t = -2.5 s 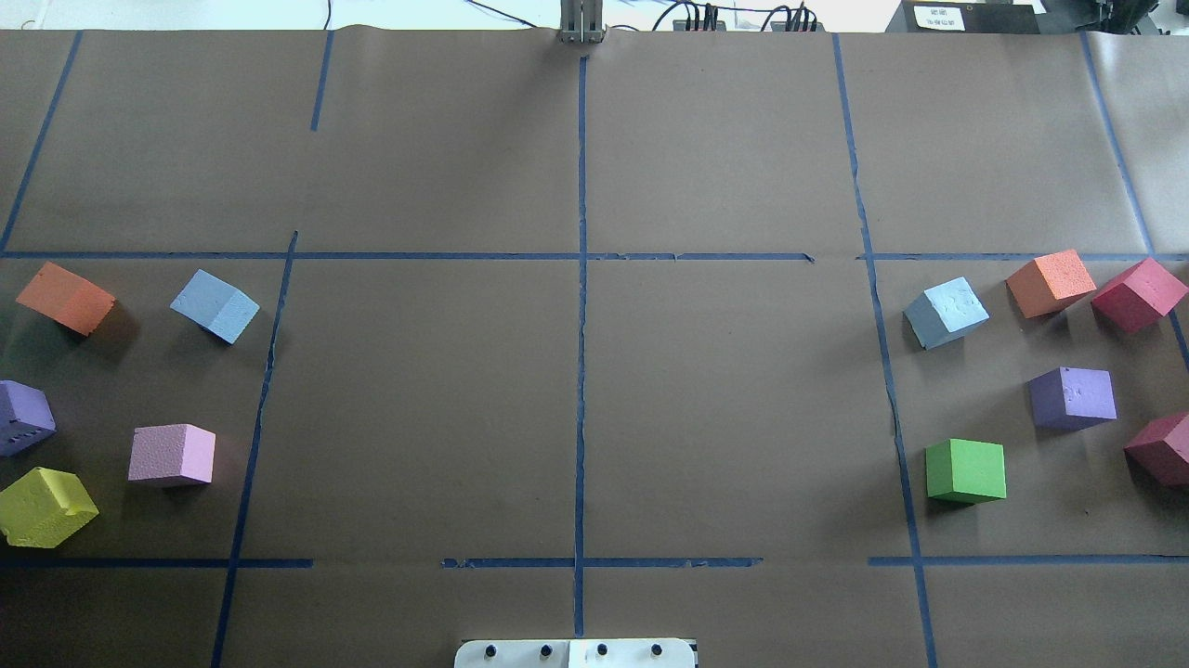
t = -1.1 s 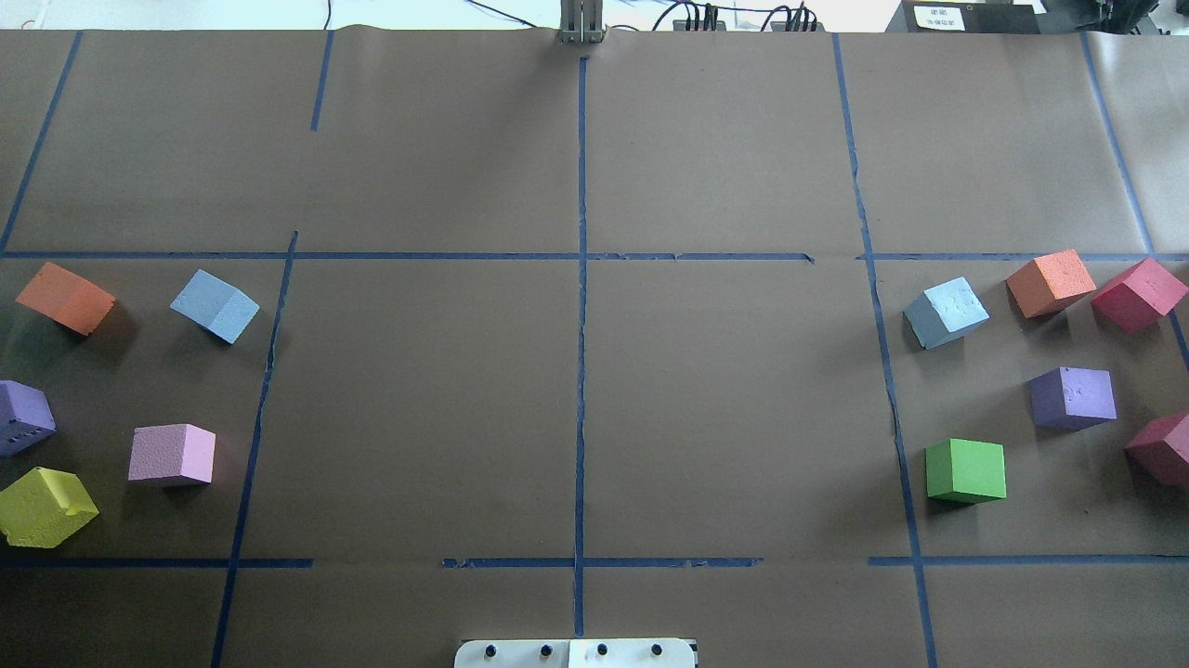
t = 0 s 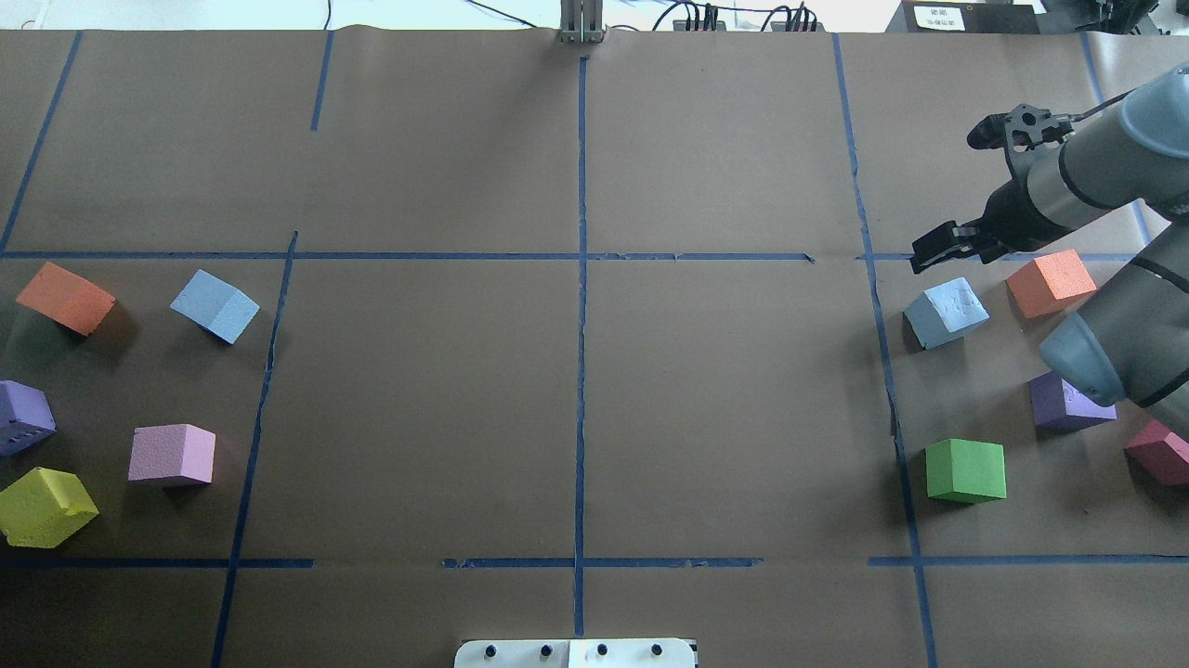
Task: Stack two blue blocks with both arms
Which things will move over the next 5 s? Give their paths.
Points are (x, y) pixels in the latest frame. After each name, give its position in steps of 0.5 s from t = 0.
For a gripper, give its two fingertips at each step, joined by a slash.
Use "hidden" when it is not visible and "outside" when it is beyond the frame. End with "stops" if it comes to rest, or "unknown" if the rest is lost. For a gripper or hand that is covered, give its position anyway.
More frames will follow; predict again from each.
light blue block: (946, 312) (946, 312) (946, 312) (944, 313) (919, 307) (806, 310) (675, 316) (586, 322) (583, 329) stops
robot's right gripper: (907, 273)/(970, 263) (907, 295)/(970, 283) (912, 314)/(974, 301) (915, 324)/(958, 314) (860, 312)/(897, 307) (660, 308)/(700, 316) (595, 307)/(634, 317) (567, 318)/(605, 327) (564, 327)/(602, 333) (568, 334)/(607, 338) (552, 333)/(615, 339)

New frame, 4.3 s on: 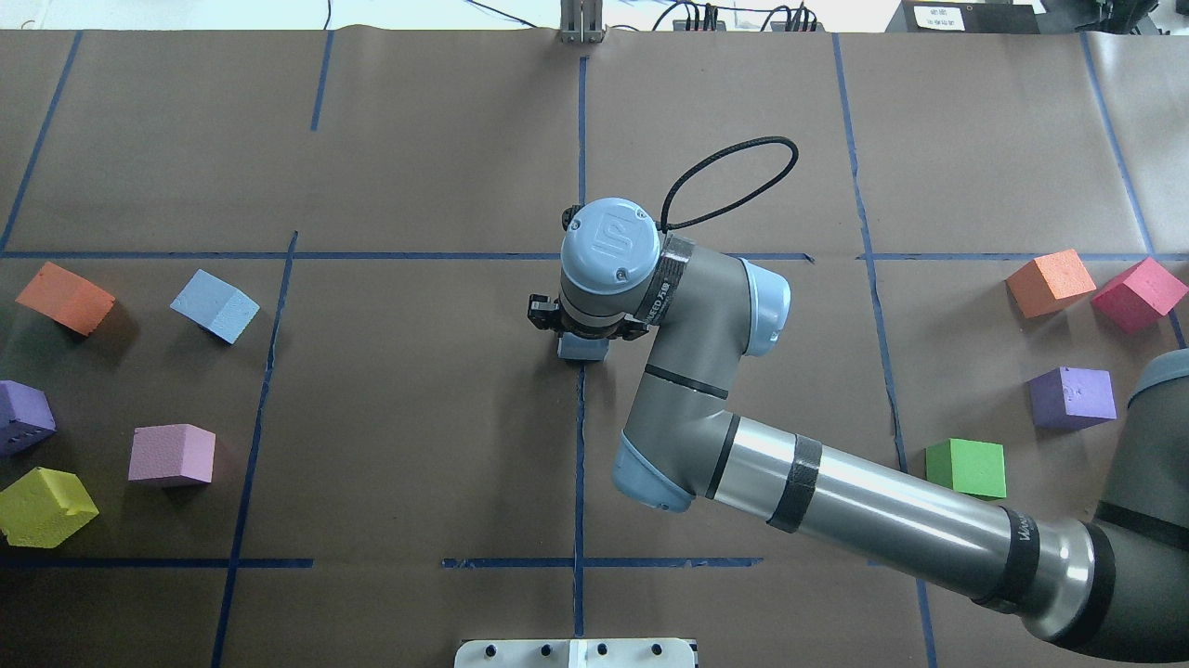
robot's left gripper: outside outside outside outside (57, 244)/(119, 263) (156, 268)/(210, 301) (155, 266)/(207, 304) (164, 268)/(216, 305) (181, 272)/(237, 304) (193, 284)/(247, 315) (199, 294)/(251, 325)
robot's right gripper: (567, 331)/(606, 336) (561, 335)/(614, 341) (542, 316)/(611, 323) (610, 268)/(688, 282) (717, 239)/(794, 257) (804, 231)/(881, 241) (849, 240)/(926, 244) (854, 243)/(931, 247) stops

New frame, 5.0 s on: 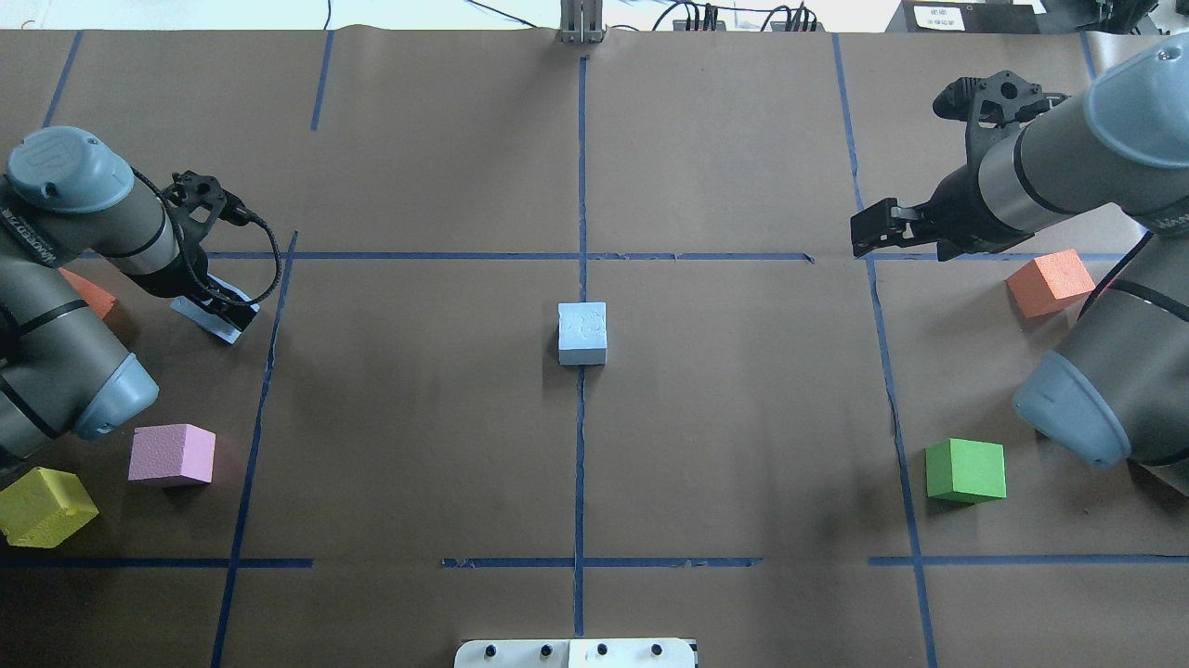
light blue block: (215, 306) (234, 298) (286, 276) (465, 304) (540, 309) (569, 318) (582, 320) stops
robot's left gripper: (199, 294)/(251, 325) (232, 293)/(271, 309) (357, 284)/(401, 290) (479, 319)/(526, 321) (534, 311)/(580, 310) (555, 320)/(601, 319) (558, 328)/(604, 327) (564, 326)/(610, 325) stops
robot's right gripper: (858, 248)/(935, 252) (860, 249)/(937, 253) (862, 251)/(939, 254) (868, 255)/(945, 259) (869, 257)/(946, 261) (867, 261)/(943, 265) (866, 263)/(943, 267) (864, 266)/(940, 270) stops

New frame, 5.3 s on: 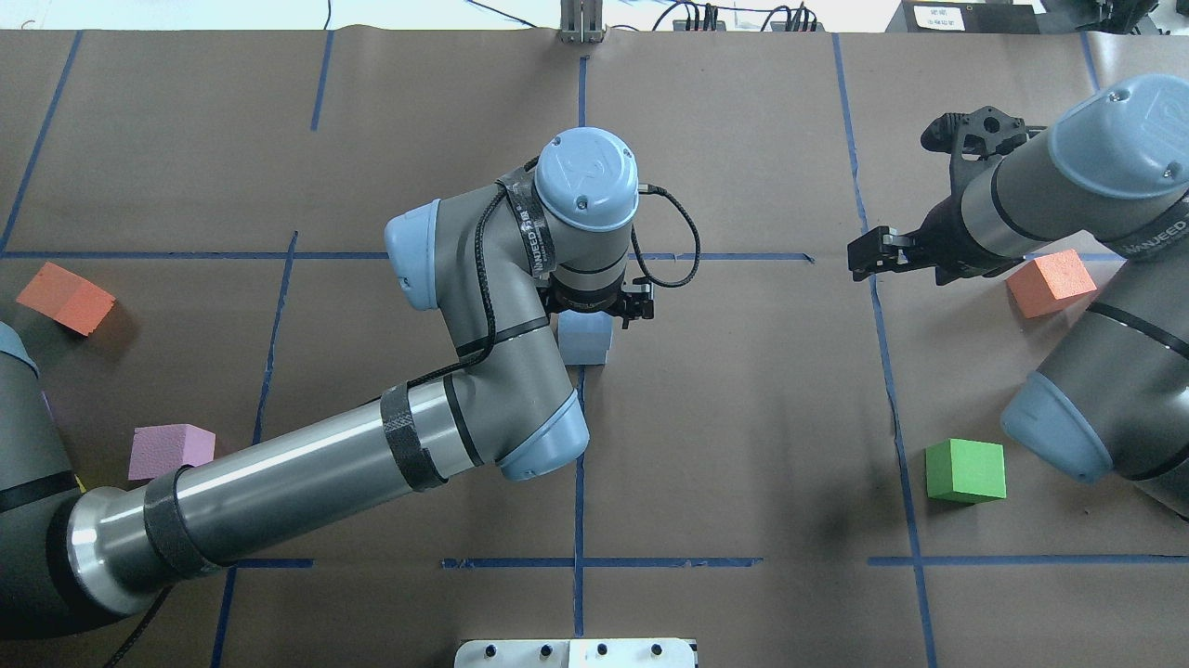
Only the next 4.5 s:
robot's left gripper: (554, 318)/(624, 323) (534, 290)/(614, 294) (342, 220)/(424, 237) (51, 160)/(127, 189) outside outside outside stops
robot's right gripper: (858, 273)/(934, 276) (861, 273)/(937, 275) (994, 233)/(1071, 227) outside outside outside outside outside outside outside

